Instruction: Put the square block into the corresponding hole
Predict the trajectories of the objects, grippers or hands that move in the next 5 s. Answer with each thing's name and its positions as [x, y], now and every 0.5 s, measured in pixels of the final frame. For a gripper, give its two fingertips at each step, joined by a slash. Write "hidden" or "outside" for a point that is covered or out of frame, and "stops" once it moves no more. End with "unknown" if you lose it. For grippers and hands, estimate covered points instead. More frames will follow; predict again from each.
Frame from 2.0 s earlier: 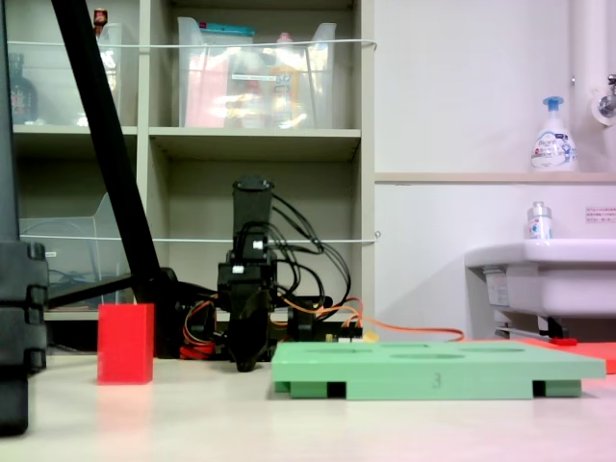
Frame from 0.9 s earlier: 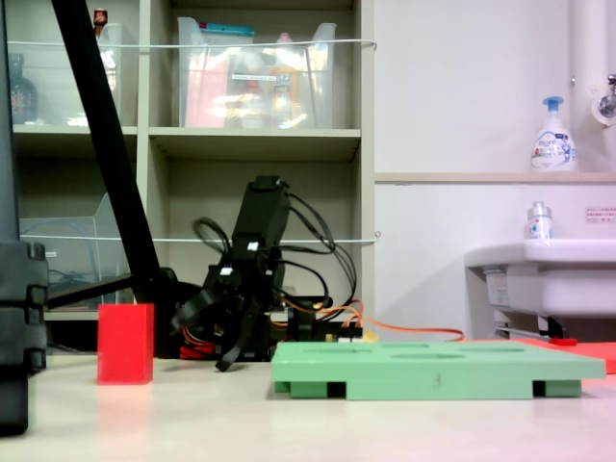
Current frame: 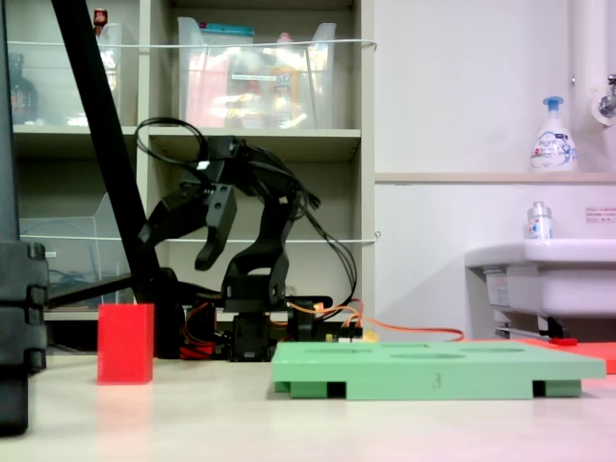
red square block: [125, 344] [125, 344] [125, 344] [125, 344] [125, 344] [125, 344] [126, 343] [128, 340] [129, 339] [140, 317] [178, 268]
black robot gripper: [141, 246]/[200, 268] [95, 231]/[172, 275] [80, 256]/[166, 303] [75, 272]/[164, 321] [66, 295]/[162, 341] [62, 307]/[157, 356] [77, 326]/[156, 355] [95, 330]/[161, 343] [100, 325]/[164, 338] [113, 303]/[175, 317] [153, 255]/[212, 270]

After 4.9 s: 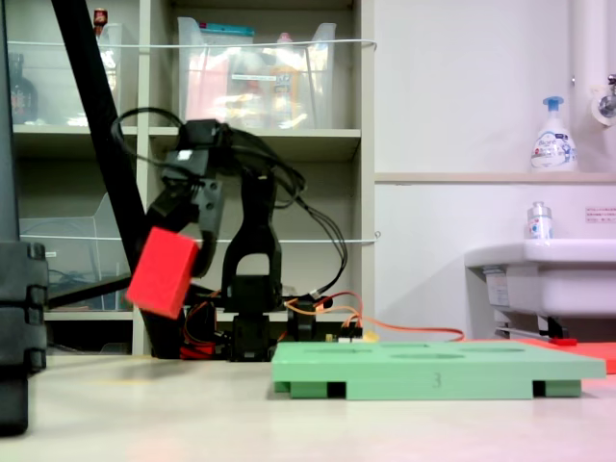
red square block: [163, 272] [242, 250] [332, 267] [373, 287] [389, 297] [399, 304] [408, 310] [408, 310] [409, 311] [411, 311] [406, 315]
black robot gripper: [138, 258]/[196, 275] [216, 242]/[272, 247] [305, 267]/[360, 259] [345, 287]/[399, 279] [361, 296]/[415, 289] [371, 303]/[425, 296] [380, 308]/[434, 303] [380, 310]/[434, 305] [381, 314]/[435, 309] [382, 315]/[437, 312] [378, 318]/[432, 314]

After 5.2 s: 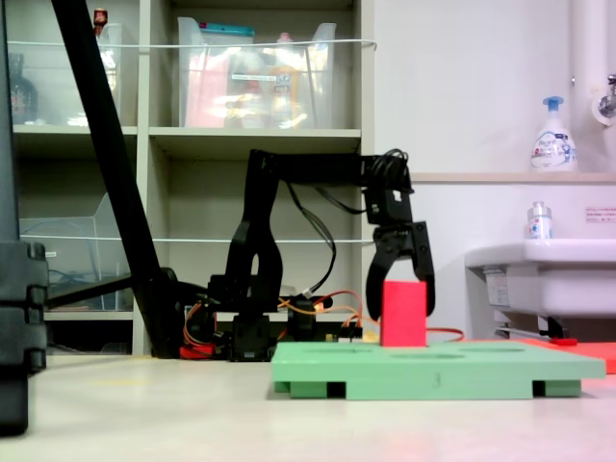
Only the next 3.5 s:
red square block: [403, 317] [406, 326] [408, 333] [407, 336] stops
black robot gripper: [375, 320]/[429, 315] [378, 328]/[432, 324] [372, 325]/[434, 326] [352, 304]/[434, 315] [333, 284]/[433, 304] [295, 211]/[368, 210] [251, 281]/[278, 281] [239, 362]/[246, 362]

